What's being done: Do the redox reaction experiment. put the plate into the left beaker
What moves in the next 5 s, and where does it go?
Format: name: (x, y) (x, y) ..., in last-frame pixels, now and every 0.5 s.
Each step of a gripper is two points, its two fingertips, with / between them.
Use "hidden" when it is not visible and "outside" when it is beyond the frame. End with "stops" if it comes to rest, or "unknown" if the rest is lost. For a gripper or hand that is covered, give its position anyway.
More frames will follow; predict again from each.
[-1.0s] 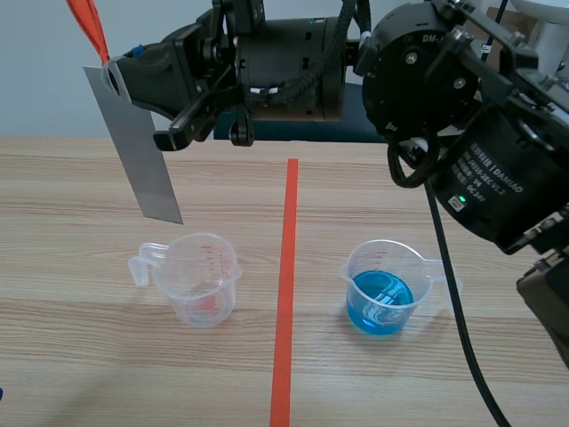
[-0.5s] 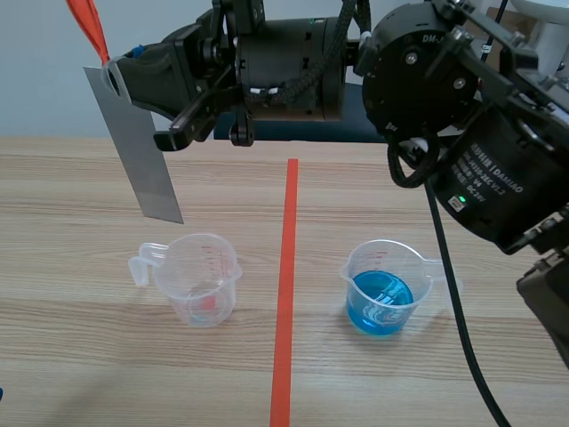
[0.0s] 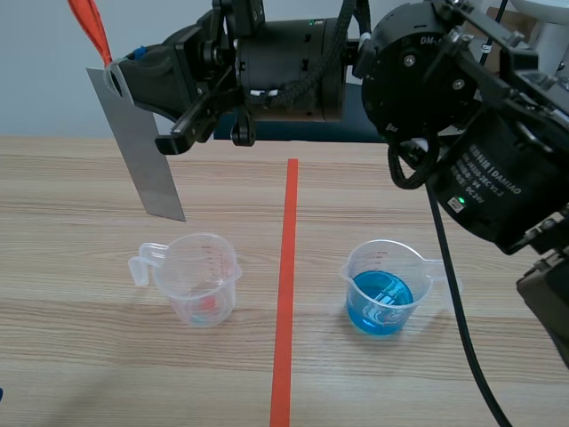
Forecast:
metal plate with red loop: (138, 142) (141, 141) (144, 159) (157, 176) (170, 187) (188, 208) (189, 231) (191, 230) (188, 246) (194, 245) (199, 244)
robot's right gripper: (119, 73)/(120, 72) (121, 72)/(123, 71) (124, 95)/(126, 94) (137, 121)/(138, 119) (146, 124)/(147, 123) (178, 160)/(179, 159) (176, 182)/(178, 181) (179, 184)/(180, 183) (178, 201)/(179, 200) (163, 211)/(186, 191) (150, 221)/(208, 175)

